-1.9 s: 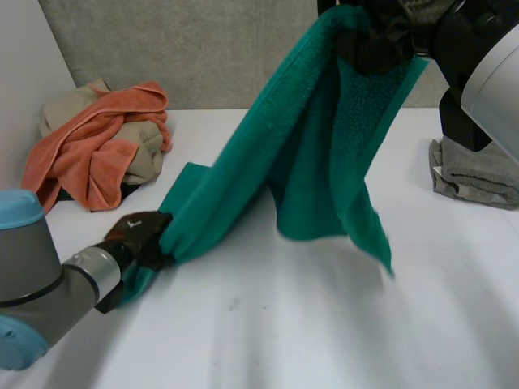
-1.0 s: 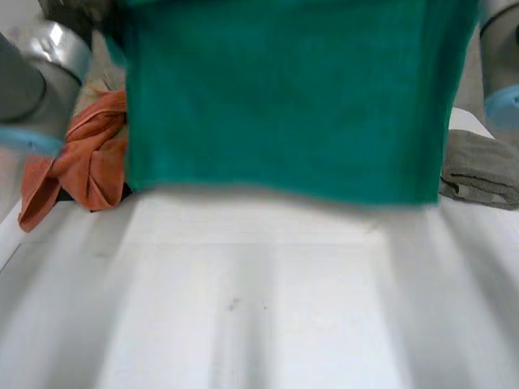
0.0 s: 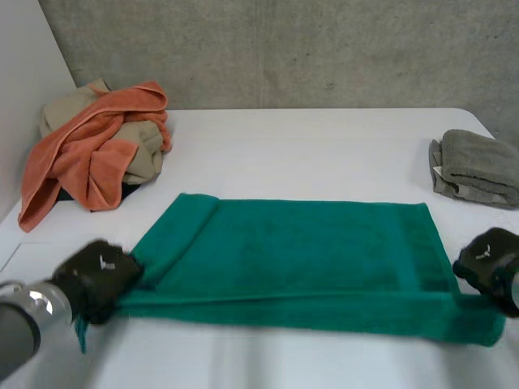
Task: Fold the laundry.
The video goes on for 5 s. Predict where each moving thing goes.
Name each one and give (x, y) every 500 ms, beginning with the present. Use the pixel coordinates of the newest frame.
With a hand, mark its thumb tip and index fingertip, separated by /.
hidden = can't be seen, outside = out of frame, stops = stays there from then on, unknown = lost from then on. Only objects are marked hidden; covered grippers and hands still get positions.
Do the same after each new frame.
green towel: (300, 269) (296, 267) (288, 217) (283, 177) (289, 197) (302, 252) (300, 234) (298, 232) (320, 237) (332, 245) (303, 247)
left robot hand: (118, 310)/(141, 276) (101, 290)/(123, 247) (99, 177)/(114, 150) (120, 180)/(131, 152) (118, 232)/(132, 201) (119, 265)/(138, 231) (155, 203)/(174, 159) (163, 211)/(188, 147) (162, 223)/(189, 153) (162, 224)/(190, 150) (178, 230)/(208, 154)
right robot hand: (491, 301)/(459, 273) (456, 276)/(430, 251) (461, 177)/(444, 152) (458, 168)/(444, 143) (480, 207)/(461, 181) (492, 240)/(468, 215) (461, 192)/(445, 155) (471, 227)/(452, 174) (460, 237)/(442, 199) (399, 217)/(370, 171) (346, 246)/(310, 197)

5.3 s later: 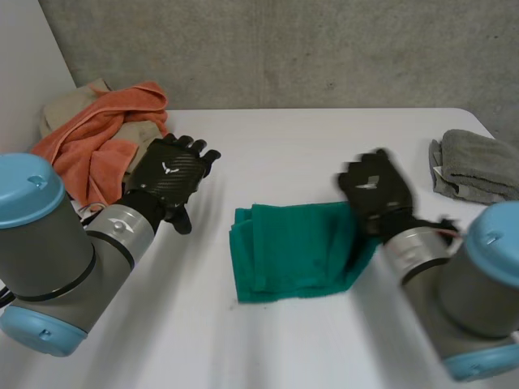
green towel: (304, 250) (295, 251) (289, 252) (285, 251) (282, 245) (332, 187) (444, 125) (495, 154) stops
orange towel: (91, 150) (91, 150) (91, 150) (91, 150) (91, 150) (91, 150) (91, 150) (91, 150) (91, 150) (91, 150) (159, 142)
left robot hand: (186, 231)/(218, 154) (274, 235)/(299, 157) (278, 250)/(297, 174) (241, 263)/(265, 191) (272, 240)/(328, 175) (291, 210)/(364, 132) (295, 189)/(365, 90) (270, 183)/(329, 91) (194, 154)/(230, 72) (118, 124)/(131, 54) (176, 112)/(189, 56)
right robot hand: (365, 227)/(341, 182) (359, 227)/(344, 160) (348, 244)/(332, 172) (331, 268)/(310, 202) (306, 275)/(286, 218) (344, 207)/(330, 156) (460, 130)/(451, 87) (495, 182)/(480, 142) (451, 192)/(429, 137) (407, 202)/(377, 132) (415, 209)/(387, 133)

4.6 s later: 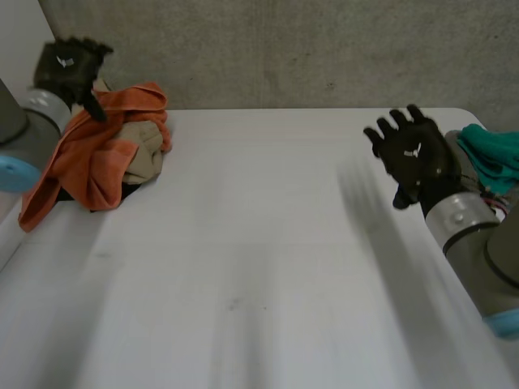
orange towel: (91, 150) (176, 140) (236, 149) (257, 186) (278, 224) (295, 218) (304, 231) (308, 242) (308, 243) (307, 234) (303, 210)
left robot hand: (103, 118)/(111, 50) (195, 110)/(208, 57) (245, 134)/(262, 85) (232, 206)/(252, 145) (219, 277)/(241, 206) (204, 236)/(212, 210) (207, 250)/(221, 212) (221, 262)/(237, 215) (226, 258)/(241, 219) (231, 257)/(249, 208) (202, 179)/(210, 145)
right robot hand: (398, 204)/(367, 130) (419, 210)/(392, 134) (419, 210)/(397, 139) (387, 200)/(370, 148) (355, 190)/(344, 156) (348, 159)/(339, 129) (363, 177)/(353, 149) (364, 198)/(354, 172) (367, 204)/(356, 177) (376, 199)/(362, 173) (399, 185)/(380, 158)

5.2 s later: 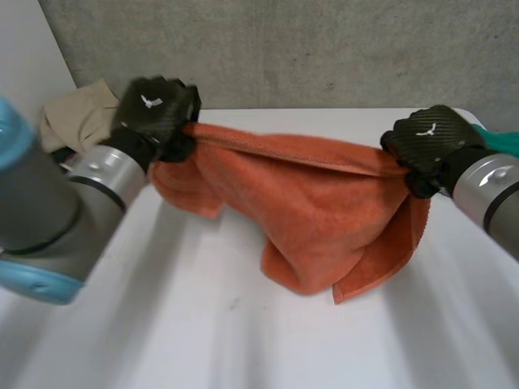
orange towel: (302, 201) (300, 98) (287, 141) (283, 163) (281, 172) (280, 180) (242, 174) (239, 183) (248, 186) (286, 197) (292, 158)
left robot hand: (191, 148)/(195, 120) outside (158, 158)/(165, 136) (152, 155)/(159, 133) (144, 151)/(152, 129) (136, 148)/(144, 126) (82, 119)/(88, 93) (93, 130)/(99, 105) (89, 136)/(96, 112) (81, 148)/(88, 125) (83, 118)/(91, 100)
right robot hand: (408, 180)/(387, 152) outside (383, 177)/(369, 148) (387, 176)/(372, 149) (392, 175)/(376, 151) (397, 173)/(379, 152) (478, 138)/(449, 106) (372, 194)/(344, 164) (396, 189)/(371, 164) (477, 188)/(450, 164) (471, 135)/(451, 117)

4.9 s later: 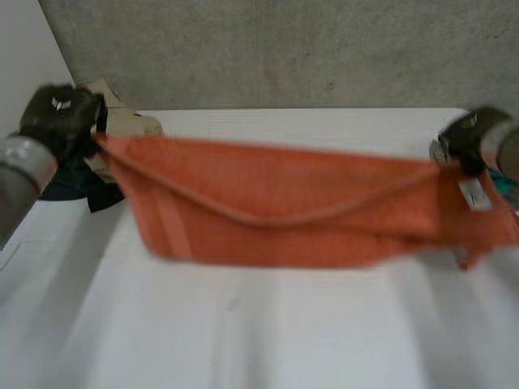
orange towel: (300, 207) (273, 54) (294, 223) (292, 222) (285, 205) (277, 188) (272, 164) (277, 111) (276, 57) (286, 163) (299, 239)
left robot hand: (92, 150)/(101, 131) (64, 50)/(71, 34) (110, 165)/(115, 148) (112, 172)/(119, 155) (105, 168)/(112, 151) (98, 164)/(105, 147) (92, 160)/(99, 143) outside outside (81, 186)/(88, 161) (102, 253)/(115, 229)
right robot hand: (469, 172)/(444, 154) (468, 61)/(460, 43) (427, 203)/(414, 189) (430, 208)/(417, 190) (439, 193)/(424, 174) (447, 178)/(432, 158) (454, 166)/(438, 146) outside outside (513, 161)/(503, 131) (502, 229)/(489, 198)

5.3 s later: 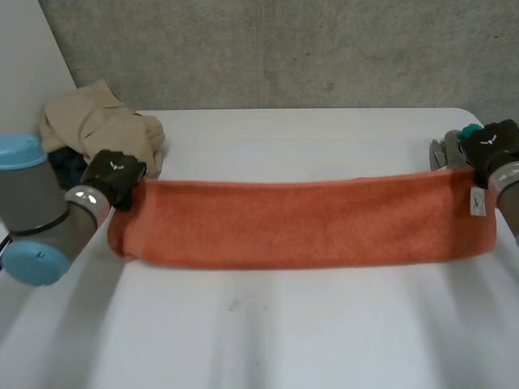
orange towel: (304, 221) (302, 216) (306, 217) (305, 219) (299, 223) (292, 227) (292, 227) (292, 227) (292, 223) (281, 241) (281, 244)
left robot hand: (127, 204)/(142, 177) (154, 194)/(169, 135) (156, 207)/(175, 141) (167, 215)/(190, 144) (190, 217)/(217, 141) (214, 218)/(244, 139) (264, 218)/(285, 152) (187, 227)/(200, 160) (180, 224)/(199, 145) (252, 192)/(269, 101) (246, 284)/(247, 216)
right robot hand: (480, 182)/(465, 160) (460, 188)/(446, 122) (478, 219)/(463, 172) (467, 243)/(449, 202) (410, 254)/(387, 200) (354, 266)/(325, 199) (380, 270)/(356, 209) (389, 259)/(367, 217) (280, 259)/(246, 220) (314, 222)/(293, 137) (322, 269)/(304, 209)

